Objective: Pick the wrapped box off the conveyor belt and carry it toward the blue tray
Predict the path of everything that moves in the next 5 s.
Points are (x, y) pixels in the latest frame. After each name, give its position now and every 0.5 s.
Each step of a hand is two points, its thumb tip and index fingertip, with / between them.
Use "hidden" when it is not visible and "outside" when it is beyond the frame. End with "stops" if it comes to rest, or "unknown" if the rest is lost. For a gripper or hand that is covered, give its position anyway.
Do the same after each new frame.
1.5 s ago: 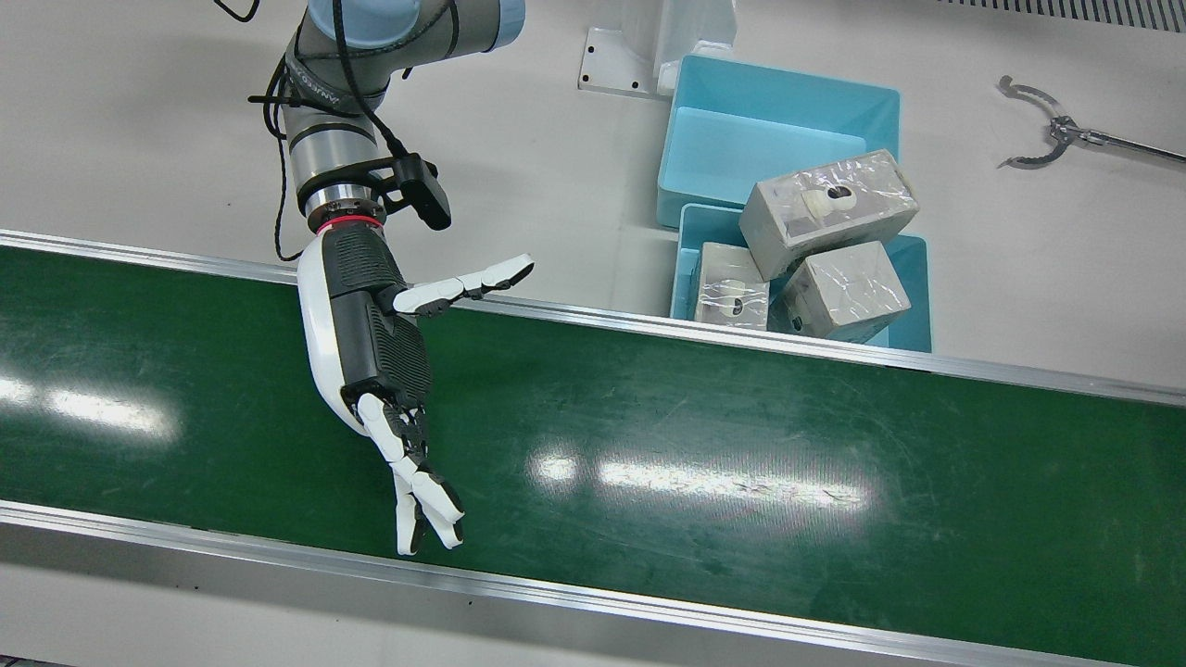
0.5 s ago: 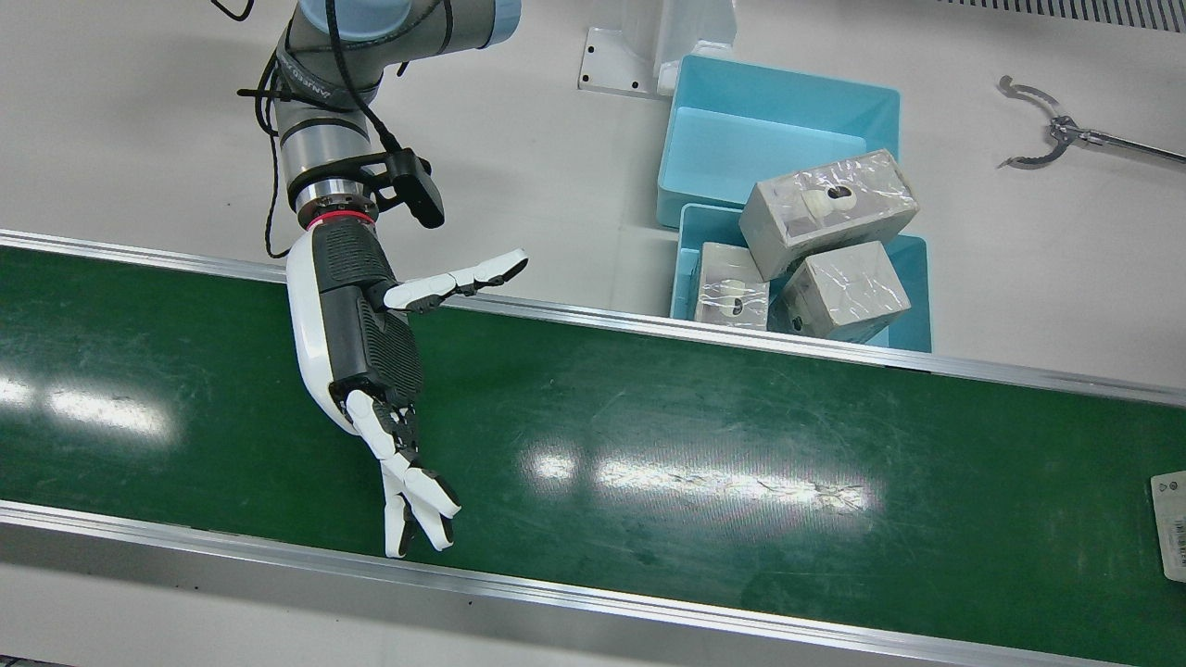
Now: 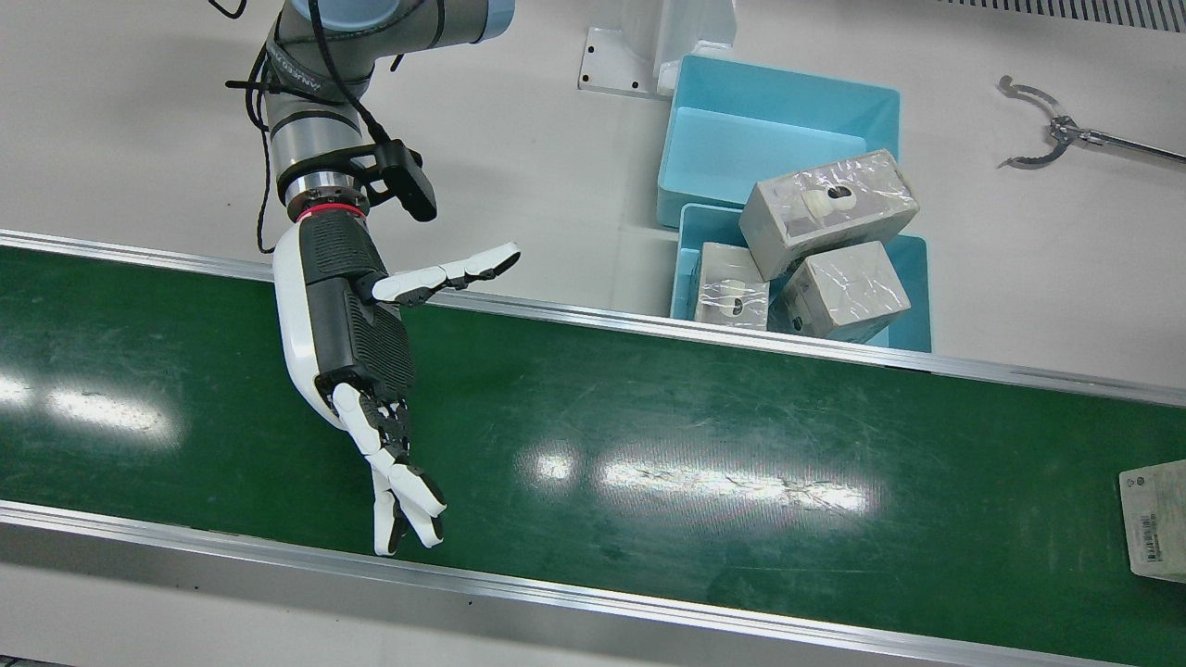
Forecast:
plastic-wrapped white box: (1179, 519) (1174, 512) (1169, 505) (1143, 498) (1113, 491) (1082, 485) (1050, 480) (1016, 474) (980, 469) (941, 464) (903, 459)
white five-fingered robot hand: (519, 250)/(443, 508) (541, 280)/(476, 511) (564, 310)/(508, 514) (616, 305)/(570, 502) (642, 294)/(599, 502) (644, 288)/(598, 514) (642, 284)/(595, 522) (634, 287)/(589, 520) (625, 290)/(581, 521) (617, 292)/(568, 526) (609, 295)/(555, 530)

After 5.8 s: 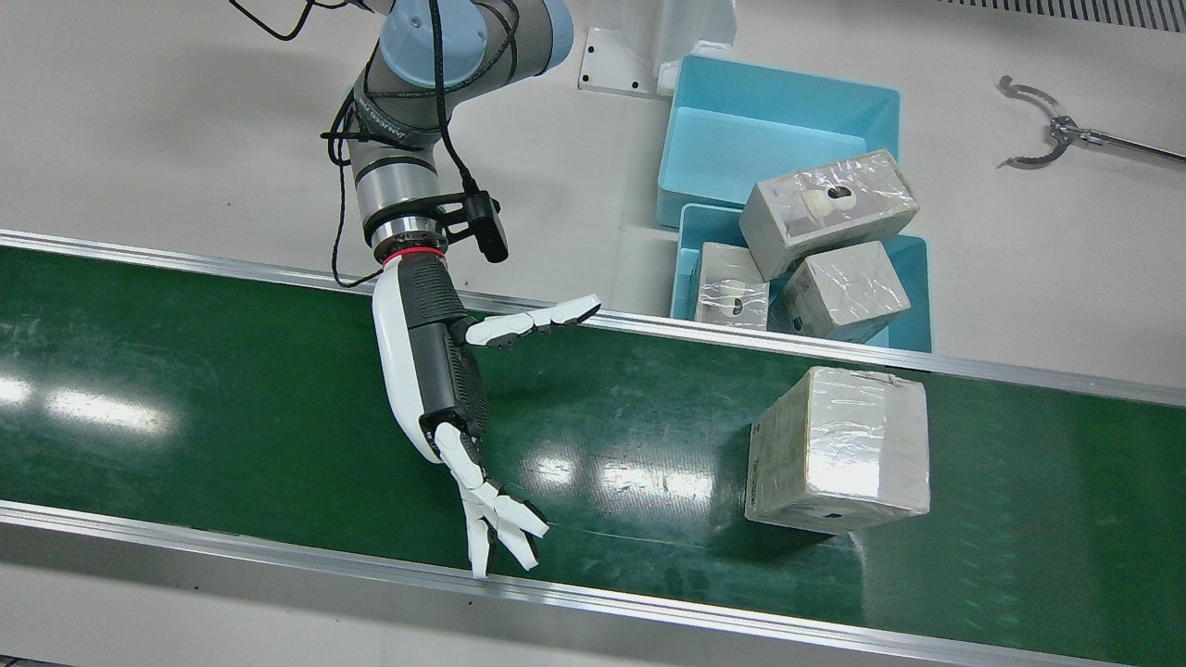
plastic-wrapped white box: (839, 450) (802, 444) (764, 439) (726, 433) (687, 427) (649, 421) (611, 416) (583, 405) (615, 361) (682, 312) (778, 258)
white five-fingered robot hand: (599, 302)/(547, 530) (599, 304)/(548, 529) (600, 305)/(550, 528) (602, 303)/(552, 529) (603, 300)/(553, 531) (605, 308)/(562, 522) (605, 325)/(576, 504) (609, 326)/(590, 483) (628, 238)/(605, 443) (691, 177)/(666, 396) (790, 138)/(766, 343)

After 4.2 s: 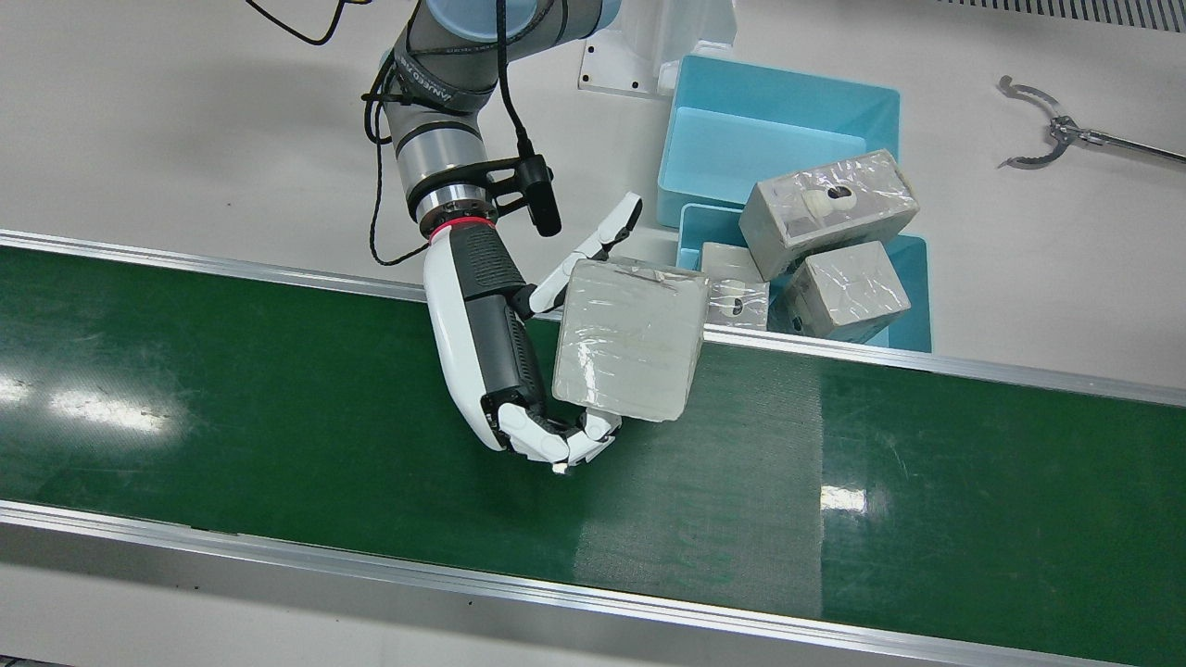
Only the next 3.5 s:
plastic-wrapped white box: (630, 341) (726, 287) (822, 234) (871, 217) (884, 226) (882, 236) (880, 246) (878, 252)
metal reacher claw tool: (1086, 133) (1086, 133) (1086, 133) (1086, 133) (1087, 133) (1094, 140) (1100, 147) (1105, 152)
white five-fingered robot hand: (637, 198)/(612, 424) (736, 159)/(712, 371) (835, 120)/(812, 318) (879, 108)/(866, 297) (887, 112)/(892, 299) (917, 96)/(950, 305) (946, 79)/(1008, 311) (966, 69)/(1045, 315)

